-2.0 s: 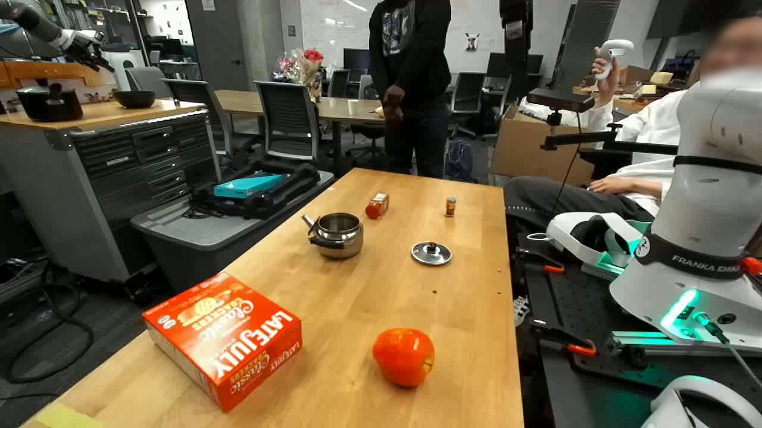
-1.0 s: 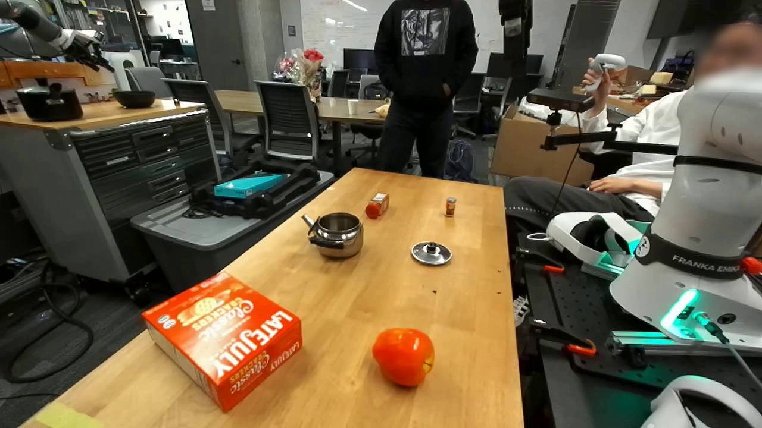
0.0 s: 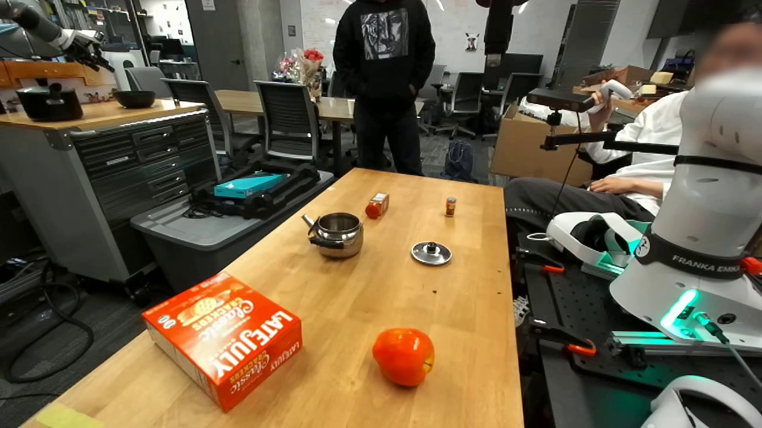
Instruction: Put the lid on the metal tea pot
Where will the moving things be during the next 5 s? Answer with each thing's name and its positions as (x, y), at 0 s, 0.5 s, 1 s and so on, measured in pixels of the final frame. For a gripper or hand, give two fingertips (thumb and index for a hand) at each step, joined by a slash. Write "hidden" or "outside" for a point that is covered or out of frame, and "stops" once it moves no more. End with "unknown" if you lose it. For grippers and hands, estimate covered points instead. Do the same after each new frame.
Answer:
seated person's left hand: (608, 93)/(594, 94) (599, 108)/(585, 109) (588, 124)/(575, 124) (582, 138)/(568, 139) (578, 148)/(564, 149) (577, 154)/(563, 154) (575, 156)/(561, 157) (577, 161)/(563, 161) (575, 171)/(561, 172) stops
gripper: (490, 89)/(490, 86) (477, 102)/(476, 99) (464, 139)/(459, 143) (451, 164)/(443, 171) (451, 174)/(440, 182) (454, 182)/(442, 191) (453, 192)/(440, 200) (452, 197)/(438, 207) (451, 208)/(438, 218) (446, 221)/(434, 234) (440, 232)/(430, 247)

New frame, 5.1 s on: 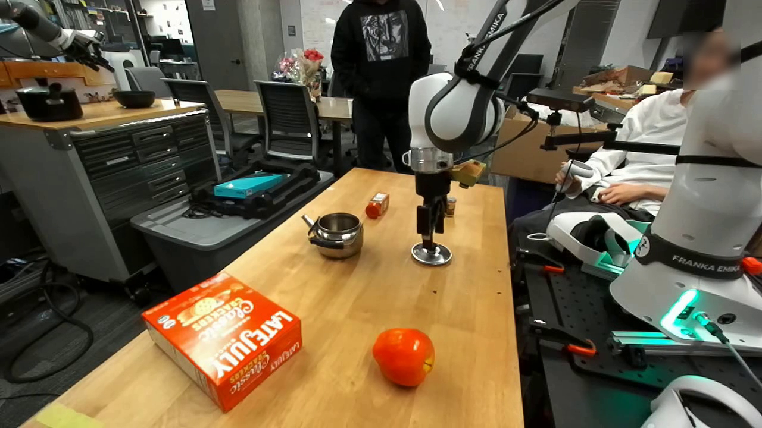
metal lid with black knob: (431, 253) (431, 253) (431, 253) (430, 253) (427, 250) (424, 248) (418, 239) (409, 226) (400, 216) (386, 205) (371, 196)
seated person's left hand: (571, 174)/(557, 175) (571, 175)/(557, 176) (571, 176)/(557, 178) (571, 175)/(557, 177) (570, 166)/(556, 167) (569, 156)/(555, 157) (564, 149)/(550, 153) (557, 145)/(544, 148) (546, 137)/(535, 140) (537, 131)/(526, 136) (530, 136)/(518, 142)
gripper: (439, 233)/(429, 248) (436, 234)/(427, 250) (436, 239)/(428, 253) (434, 246)/(431, 251) (433, 244)/(430, 249) (428, 241)/(425, 246) (423, 232)/(419, 237) (413, 218)/(409, 222) (407, 210)/(402, 213) (390, 196)/(384, 199) (378, 188)/(370, 190)

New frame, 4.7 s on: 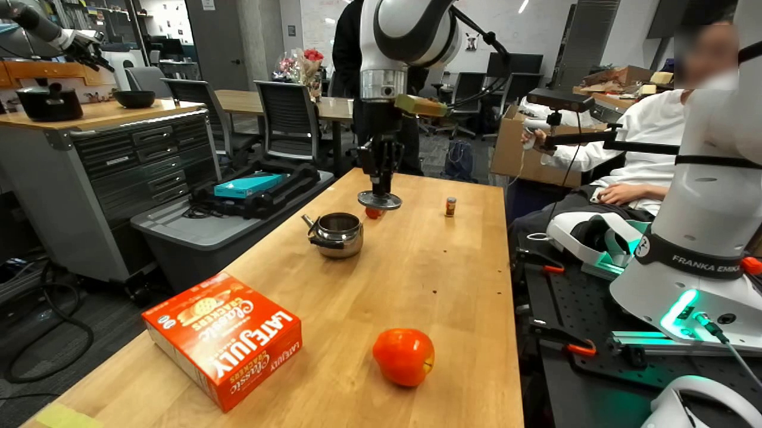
metal lid with black knob: (380, 200) (367, 195) (349, 197) (342, 203) (338, 210) (339, 219) (341, 220) (349, 220) stops
metal tea pot: (337, 235) (337, 235) (337, 235) (337, 235) (337, 235) (338, 235) (340, 235) (348, 235) stops
seated person's left hand: (535, 130)/(523, 137) (527, 138)/(515, 144) (519, 147)/(505, 152) (516, 155)/(502, 160) (516, 162)/(499, 168) (519, 166)/(504, 171) (521, 164)/(505, 171) (523, 164)/(506, 171) (526, 149)/(511, 156) (533, 125)/(522, 130) (548, 107)/(539, 108)
gripper: (386, 192)/(379, 194) (373, 188)/(365, 190) (357, 191)/(348, 192) (349, 196)/(340, 198) (345, 204)/(336, 205) (348, 213)/(339, 215) (349, 214)/(340, 216) (358, 214)/(349, 217) (366, 212)/(351, 217) (373, 198)/(343, 208) (378, 170)/(351, 183)

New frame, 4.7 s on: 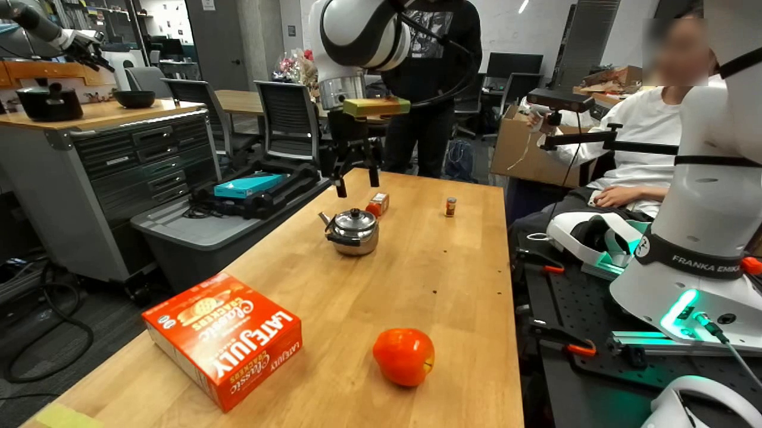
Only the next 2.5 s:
seated person's left hand: (537, 114)/(527, 119) (557, 100)/(549, 98) (577, 86)/(571, 77) (578, 93)/(569, 90) (579, 101)/(567, 102) (580, 108)/(564, 114)
seated person's right hand: (604, 188)/(594, 200) (604, 188)/(594, 200) (604, 188)/(594, 200) (600, 162)/(590, 171) (596, 136)/(587, 142) (593, 112)/(583, 115)
gripper: (375, 187)/(345, 197) (380, 155)/(357, 171) (385, 138)/(372, 154) (394, 125)/(384, 133) (416, 120)/(409, 121) (417, 120)/(409, 121)

